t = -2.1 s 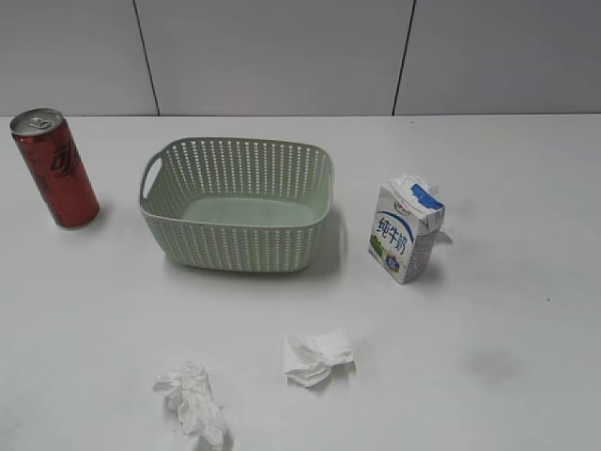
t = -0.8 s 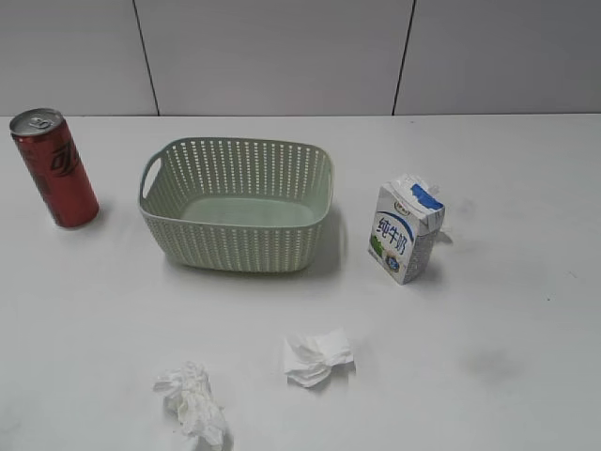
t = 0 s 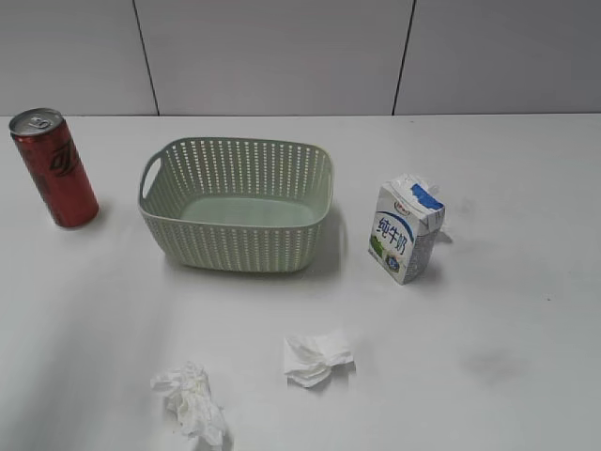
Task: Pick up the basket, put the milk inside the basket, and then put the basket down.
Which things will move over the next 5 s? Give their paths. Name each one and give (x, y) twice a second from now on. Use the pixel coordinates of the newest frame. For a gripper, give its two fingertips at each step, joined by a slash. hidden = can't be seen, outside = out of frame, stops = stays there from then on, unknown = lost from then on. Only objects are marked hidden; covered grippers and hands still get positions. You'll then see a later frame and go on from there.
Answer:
green plastic basket: (237, 204) (237, 204) (236, 204) (233, 205) (228, 190) (224, 176) (224, 177) (224, 177) (224, 178) (223, 179) (221, 183)
robot's left gripper: outside (86, 120)/(143, 128) (129, 194)/(173, 201) (154, 211)/(166, 212) (151, 199)/(152, 199) (148, 185)/(149, 185) (148, 185)/(148, 185) (148, 186)/(148, 186) (148, 186)/(148, 186) (147, 187)/(148, 187) (144, 191)/(145, 191)
robot's right gripper: outside outside outside outside outside outside outside outside outside (421, 64)/(472, 66) (347, 136)/(389, 135)

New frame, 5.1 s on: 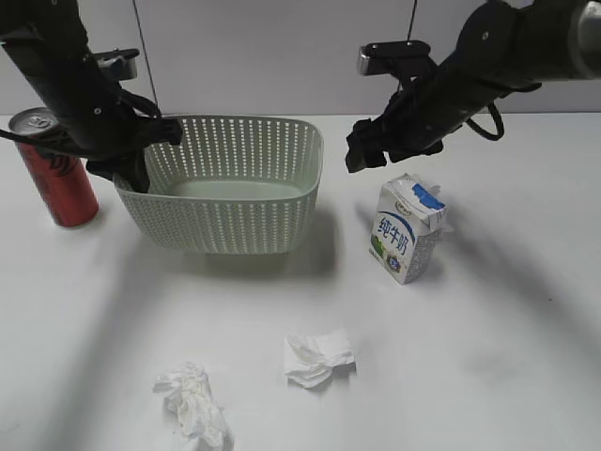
robot's right gripper: (347, 145)/(386, 144) (365, 153)/(365, 153) (341, 146)/(384, 146) (363, 96)/(414, 94) (470, 49)/(534, 48) outside outside outside outside outside (599, 70)/outside

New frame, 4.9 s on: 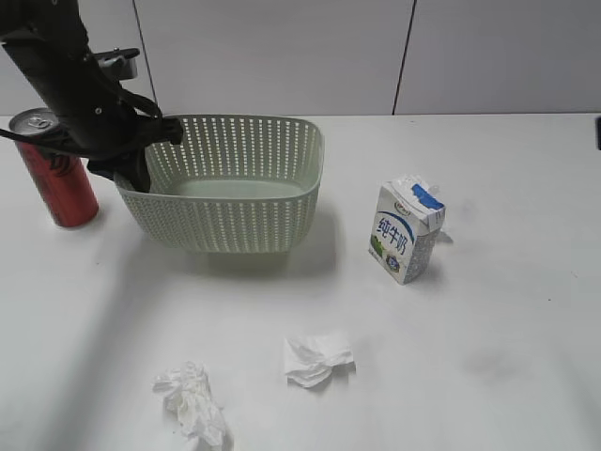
green plastic basket: (221, 183) (221, 183) (221, 183) (221, 183) (221, 181) (222, 179) (223, 178) (223, 178) (222, 181) (226, 184) (235, 187)
white and blue milk carton: (407, 231) (407, 231) (407, 231) (407, 231) (406, 233) (402, 186) (349, 140) (271, 139) (267, 166) (268, 180) (276, 182)
robot's left gripper: (145, 191)/(146, 191) (145, 191)/(146, 191) (145, 191)/(145, 191) (145, 190)/(145, 190) (146, 188)/(146, 188) (146, 187)/(147, 187) (147, 187)/(148, 187) (148, 186)/(148, 186) (145, 186)/(146, 186) (156, 181)/(157, 181) (168, 196)/(168, 196)
robot's right gripper: outside (445, 98)/(510, 91) (397, 170)/(451, 161) (372, 209)/(420, 197) (376, 225)/(404, 218) (379, 198)/(404, 192) (297, 34)/(326, 29) (232, 138)/(257, 126) (218, 159)/(254, 143) outside outside

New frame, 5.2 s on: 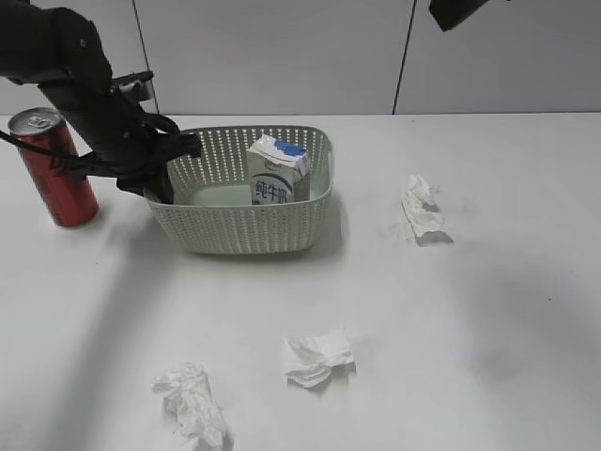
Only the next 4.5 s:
robot's left gripper: (171, 202)/(172, 202) (145, 182)/(193, 175) (73, 92)/(138, 85) outside outside stops
robot's right gripper: outside outside (472, 15)/(536, 4) outside outside stops

